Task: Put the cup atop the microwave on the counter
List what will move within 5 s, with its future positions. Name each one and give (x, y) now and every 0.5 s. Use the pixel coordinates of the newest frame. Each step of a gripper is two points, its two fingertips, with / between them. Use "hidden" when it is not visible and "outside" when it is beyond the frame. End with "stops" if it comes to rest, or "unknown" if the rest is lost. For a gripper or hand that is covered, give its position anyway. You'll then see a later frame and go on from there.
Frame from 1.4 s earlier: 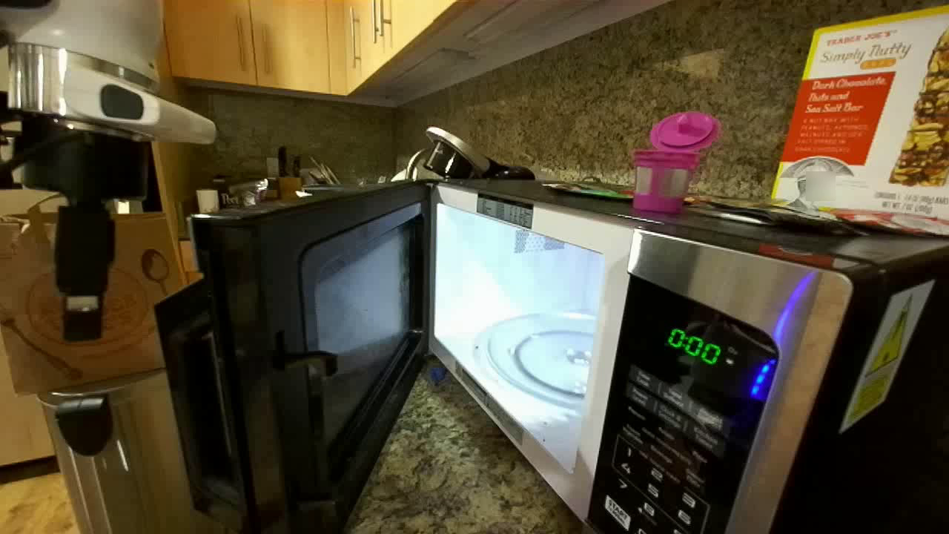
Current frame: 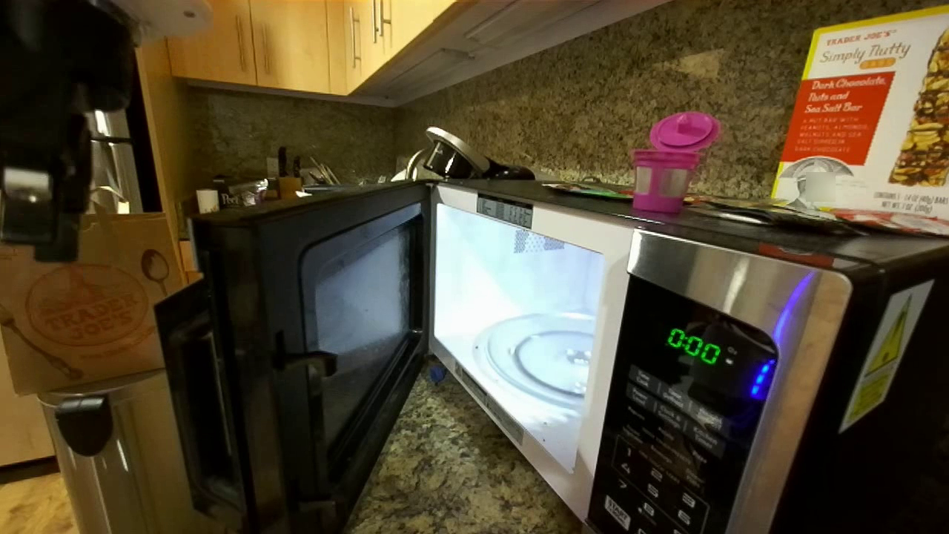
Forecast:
black two-finger robot gripper: (21, 243)/(62, 260) outside outside outside outside outside (470, 80)/(572, 36) (491, 120)/(600, 77) (531, 145)/(627, 109) (576, 156)/(649, 127) (621, 168)/(670, 145)

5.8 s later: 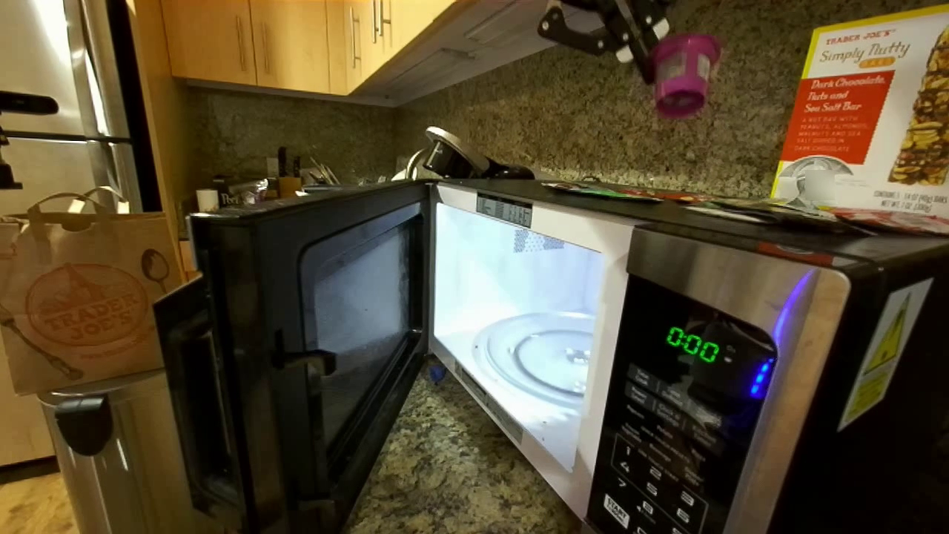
pink plastic cup with hinged lid: (682, 76) (587, 31) (489, 18) (443, 60) (405, 110) (387, 139) (373, 165) (371, 178) hidden hidden hidden
black two-finger robot gripper: (649, 82)/(666, 70) (559, 37)/(574, 27) (466, 17)/(480, 11) (425, 58)/(436, 52) (391, 107)/(400, 101) (375, 136)/(384, 130) (363, 164)/(372, 158) (359, 204)/(368, 196) (350, 261)/(359, 254) (338, 290)/(348, 281) (326, 315)/(336, 306)

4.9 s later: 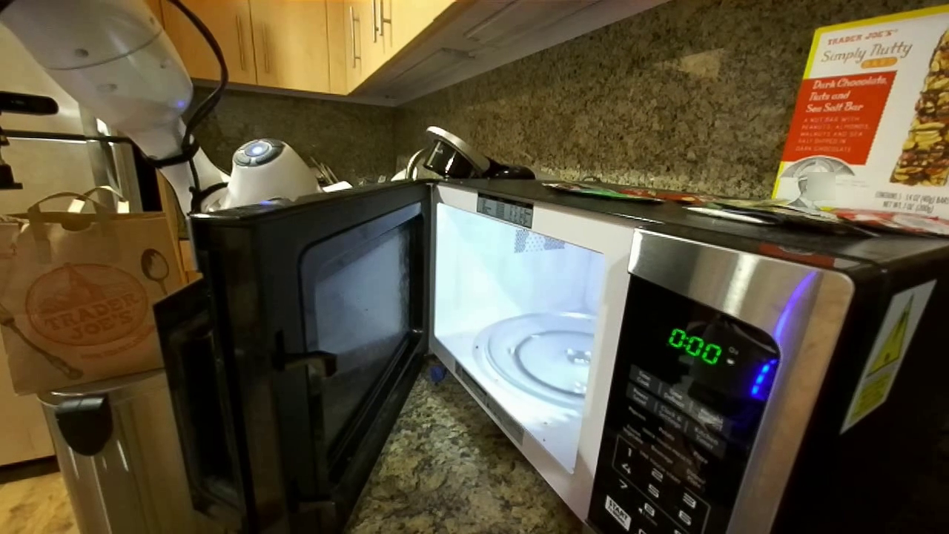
black two-finger robot gripper: (328, 314)/(338, 306) (314, 321)/(325, 311) (301, 327)/(313, 317) (290, 340)/(302, 329) (288, 379)/(300, 367) (269, 430)/(282, 416) (217, 507)/(234, 488) (195, 529)/(225, 498) (172, 529)/(216, 487) (79, 526)/(121, 483) (65, 524)/(116, 476)

